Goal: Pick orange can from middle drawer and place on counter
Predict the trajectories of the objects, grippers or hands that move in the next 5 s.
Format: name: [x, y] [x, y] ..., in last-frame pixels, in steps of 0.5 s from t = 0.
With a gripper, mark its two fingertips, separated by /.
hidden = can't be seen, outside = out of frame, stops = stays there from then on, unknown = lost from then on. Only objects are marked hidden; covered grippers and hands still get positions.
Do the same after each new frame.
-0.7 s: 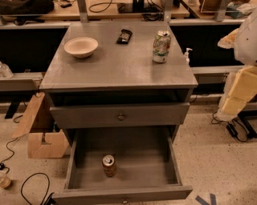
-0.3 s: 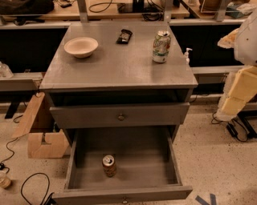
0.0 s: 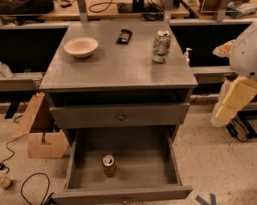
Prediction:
robot gripper with yellow fingers: [213, 52]/[215, 124] [196, 80]/[197, 143] [184, 97]/[186, 156] [175, 107]/[178, 163] [167, 111]/[167, 166] [150, 125]/[150, 173] [141, 133]/[137, 177] [135, 138]/[128, 180] [129, 139]/[122, 180] [122, 140]/[116, 180] [113, 145]/[108, 179]

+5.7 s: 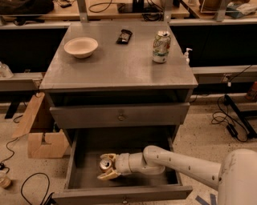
orange can: [107, 168] [113, 167] [125, 162] [135, 140] [145, 119] [135, 87] [118, 62] [105, 55] [100, 55] [99, 58] [99, 59]
robot gripper with yellow fingers: [100, 157]/[98, 178] [105, 155]/[102, 174] [118, 150]/[114, 167] [127, 127]/[122, 145] [136, 104]/[131, 122] [128, 72]/[121, 88] [110, 47]/[102, 61] [97, 41]/[89, 53] [92, 42]/[85, 53] [93, 46]/[85, 56] [93, 47]/[86, 56]

